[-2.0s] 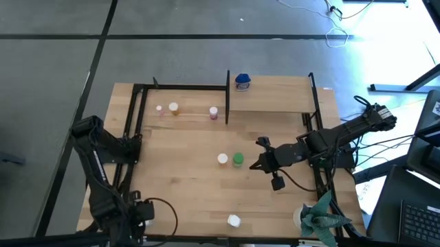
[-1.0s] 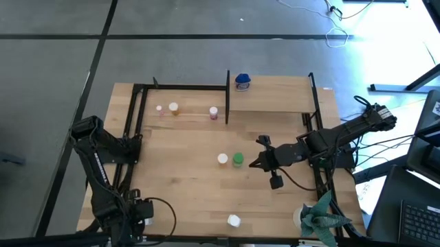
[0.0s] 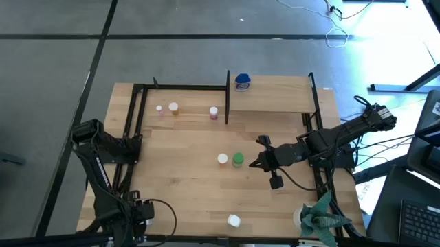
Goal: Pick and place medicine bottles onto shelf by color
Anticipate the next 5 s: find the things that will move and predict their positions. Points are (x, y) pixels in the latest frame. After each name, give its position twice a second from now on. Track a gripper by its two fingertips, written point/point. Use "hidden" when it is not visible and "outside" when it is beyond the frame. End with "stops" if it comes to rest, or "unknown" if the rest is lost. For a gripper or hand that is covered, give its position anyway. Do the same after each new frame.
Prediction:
white medicine bottle with blue label: (146, 222) (146, 222) (146, 222) (146, 222) (147, 222) (153, 218) hidden (189, 173) (210, 141) (223, 120) (233, 108)
robot's left gripper: (141, 215)/(142, 226) (141, 215)/(142, 226) (141, 215)/(142, 226) (140, 215)/(142, 226) (143, 216)/(144, 224) (148, 213)/(150, 221) (164, 198)/(164, 206) (184, 168)/(184, 176) (208, 136)/(208, 144) (221, 111)/(221, 119) (229, 101)/(229, 109)
robot's right gripper: (250, 167)/(250, 166) (250, 167)/(250, 166) (250, 167)/(250, 166) (250, 167)/(250, 166) (250, 167)/(250, 166) (250, 167)/(250, 166) (250, 167)/(250, 166) (255, 157)/(255, 156) (263, 147)/(263, 147) (261, 136)/(261, 135) (258, 125)/(258, 124)

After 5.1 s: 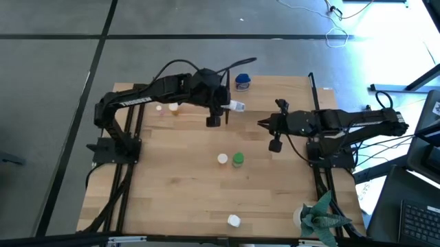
robot's left gripper: (230, 101)/(230, 109) (230, 101)/(230, 109) (230, 101)/(230, 109) (230, 101)/(230, 109) (229, 101)/(229, 109) (229, 101)/(229, 109) (229, 98)/(230, 108) (228, 96)/(229, 107) (227, 96)/(227, 108) (216, 97)/(217, 109) (211, 102)/(211, 113)
robot's right gripper: (258, 123)/(258, 122) (250, 121)/(252, 114) (241, 114)/(244, 104) (239, 110)/(241, 100) (233, 112)/(235, 102) (232, 111)/(234, 103) (232, 111)/(234, 103) (232, 111)/(234, 103) (234, 112)/(235, 104) (241, 112)/(242, 104) (240, 109)/(243, 101)

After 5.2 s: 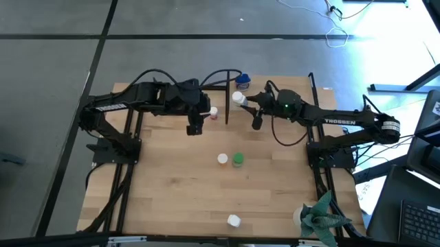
robot's left gripper: (210, 102)/(211, 114) (210, 102)/(211, 113) (210, 102)/(211, 114) (210, 102)/(211, 114) (210, 102)/(211, 114) (210, 102)/(211, 114) (210, 102)/(211, 114) (210, 102)/(211, 114) (208, 103)/(209, 114) (201, 104)/(203, 115) (201, 120)/(202, 131)
robot's right gripper: (241, 105)/(244, 98) (246, 108)/(249, 101) (243, 107)/(247, 101) (242, 106)/(246, 101) (243, 106)/(247, 100) (242, 107)/(247, 99) (244, 104)/(249, 97) (245, 102)/(251, 95) (246, 104)/(252, 96) (248, 131)/(251, 120) (255, 159)/(253, 148)

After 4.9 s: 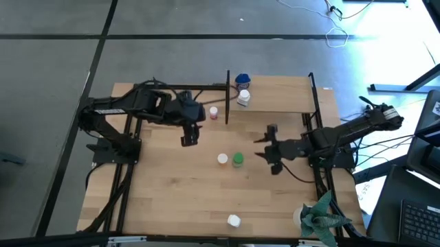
robot's left gripper: (202, 116)/(203, 127) (200, 133)/(200, 145) stops
robot's right gripper: (255, 154)/(254, 143) (250, 164)/(247, 154) (248, 162)/(246, 151) (247, 162)/(245, 151) (246, 163)/(244, 150) (242, 162)/(240, 150) (241, 162)/(239, 150) (240, 162)/(239, 151) (240, 163)/(238, 152) stops

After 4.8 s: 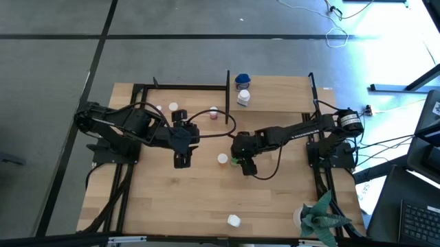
green-capped bottle: (236, 160) (237, 157) (244, 151) (252, 131) (259, 109) (264, 91) (263, 86) stops
robot's left gripper: (198, 135)/(198, 147) (198, 135)/(198, 147) (197, 135)/(198, 146) (198, 135)/(199, 147) (199, 135)/(200, 147) (199, 135)/(200, 147) (199, 135)/(200, 146) (199, 135)/(200, 146) (199, 135)/(200, 146) (199, 135)/(200, 146) (199, 126)/(201, 137)
robot's right gripper: (237, 163)/(236, 153) (238, 161)/(237, 151) (246, 155)/(245, 145) (261, 133)/(263, 122) (267, 110)/(271, 100) (264, 95)/(268, 87) (262, 88)/(267, 80) stops

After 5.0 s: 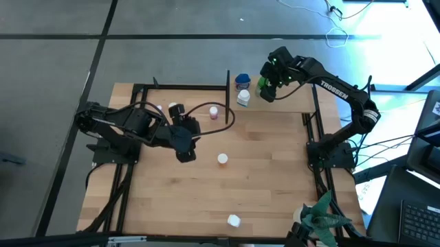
robot's left gripper: (199, 126)/(201, 138) (199, 125)/(201, 137) (197, 125)/(200, 137) (190, 125)/(193, 136) (189, 125)/(192, 136) (187, 135)/(189, 146) (183, 137)/(185, 149) stops
robot's right gripper: (261, 89)/(266, 80) (261, 88)/(266, 78) (260, 81)/(265, 70) (254, 122)/(251, 109) (251, 151)/(245, 138) (236, 161)/(231, 149) (226, 164)/(221, 152) stops

